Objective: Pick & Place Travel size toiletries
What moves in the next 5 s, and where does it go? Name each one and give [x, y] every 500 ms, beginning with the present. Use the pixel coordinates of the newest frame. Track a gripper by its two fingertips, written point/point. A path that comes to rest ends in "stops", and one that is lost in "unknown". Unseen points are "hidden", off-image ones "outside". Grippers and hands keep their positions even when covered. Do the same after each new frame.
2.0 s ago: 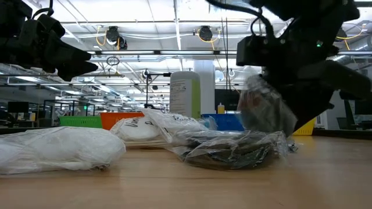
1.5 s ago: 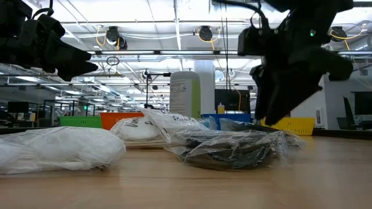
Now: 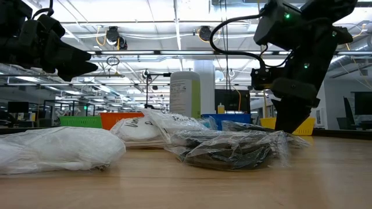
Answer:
bagged black eye mask: [263, 134] [263, 134] [263, 134] [263, 134] [263, 134] [263, 134] [263, 134] [263, 134] [265, 133] [270, 132] [272, 132]
small wrapped toiletry packet: hidden [281, 122] [281, 109] [280, 92] [288, 99] [287, 101] hidden hidden hidden hidden hidden
robot's right gripper: [285, 139]/[285, 138] [281, 130]/[281, 129] [267, 80]/[267, 81] [269, 74]/[270, 74] [282, 88]/[284, 87] [279, 87]/[281, 87] [276, 90]/[284, 88] [243, 69]/[244, 75] [255, 58]/[252, 63] [264, 123]/[262, 122] [288, 138]/[287, 135]

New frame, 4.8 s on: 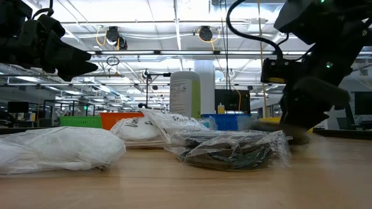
bagged black eye mask: [273, 131] [271, 133] [270, 134] [290, 140] [301, 144] stops
small wrapped toiletry packet: hidden hidden hidden hidden hidden hidden hidden hidden [281, 96] [287, 102] hidden
robot's right gripper: [278, 133]/[276, 131] [289, 138]/[286, 134] [284, 138]/[282, 136] [270, 124]/[269, 124] [280, 132]/[278, 131] [290, 141]/[289, 140] [274, 104]/[273, 105] [256, 69]/[257, 69] [273, 85]/[275, 84] [280, 87]/[285, 85] [257, 84]/[263, 86]

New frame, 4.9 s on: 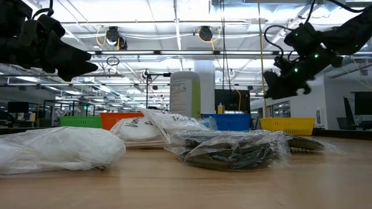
large clear bag of black items: [229, 150] [229, 150] [229, 150] [239, 150] [249, 149] [257, 148] stops
bagged black eye mask: [301, 144] [301, 144] [301, 144] [312, 142] [323, 140] [331, 139] stops
small silver toiletry tube: hidden hidden hidden hidden hidden [303, 140] [303, 140] [302, 140] [282, 110] [274, 85] [284, 91]
slim toiletry tube: [294, 149] [294, 149] [294, 149] [305, 148] [316, 146] [326, 145] [328, 144] stops
labelled clear bag of white items: [176, 128] [176, 128] [176, 128] [178, 129] [181, 130] stops
robot's right gripper: [269, 88]/[276, 88] [245, 12]/[240, 25] [236, 59]/[232, 69] [249, 125]/[244, 131] [260, 110]/[259, 114] [272, 116]/[274, 115] [280, 125]/[283, 124] [282, 134]/[285, 133] [265, 107]/[266, 108] [253, 68]/[255, 69] [278, 82]/[280, 81]

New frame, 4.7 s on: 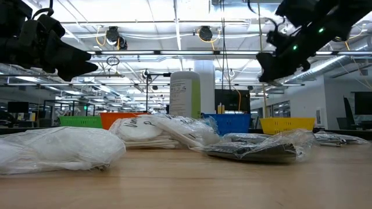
small silver toiletry tube: [273, 82] [291, 96] hidden hidden hidden hidden hidden hidden hidden hidden hidden
slim toiletry tube: [330, 144] [330, 144] [330, 144] [330, 144] [330, 144] [330, 144] [332, 144] [312, 118] [292, 92] [288, 88] [287, 91]
robot's right gripper: [259, 70]/[261, 70] [287, 87]/[291, 86] [283, 85]/[291, 84] [247, 33]/[244, 43] [277, 39]/[273, 49] [317, 115]/[317, 116] [327, 139]/[328, 136] [318, 136]/[318, 135] [291, 97]/[291, 97] [270, 69]/[272, 69] [284, 81]/[287, 80]

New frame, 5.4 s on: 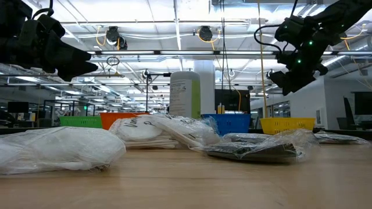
robot's right gripper: [281, 83]/[288, 80] [266, 87]/[270, 89] [263, 58]/[264, 65] [329, 98]/[335, 98] [323, 113]/[329, 116] [312, 119]/[318, 124] [315, 123]/[320, 126] [289, 91]/[293, 95] [267, 57]/[269, 68] [303, 109]/[312, 111] [306, 123]/[316, 126]

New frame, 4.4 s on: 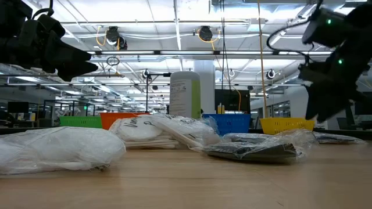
bagged black eye mask: [331, 139] [329, 139] [324, 138] [291, 116] [244, 90] [234, 99] [227, 106] hidden hidden hidden hidden
robot's right gripper: [298, 101]/[307, 104] [307, 122]/[317, 124] [305, 124]/[310, 126] [280, 103]/[280, 103] [250, 54]/[250, 54] [237, 73]/[237, 73] [234, 62]/[236, 68] [241, 18]/[234, 34] [289, 74]/[286, 88] [304, 104]/[312, 121] [294, 111]/[305, 127]

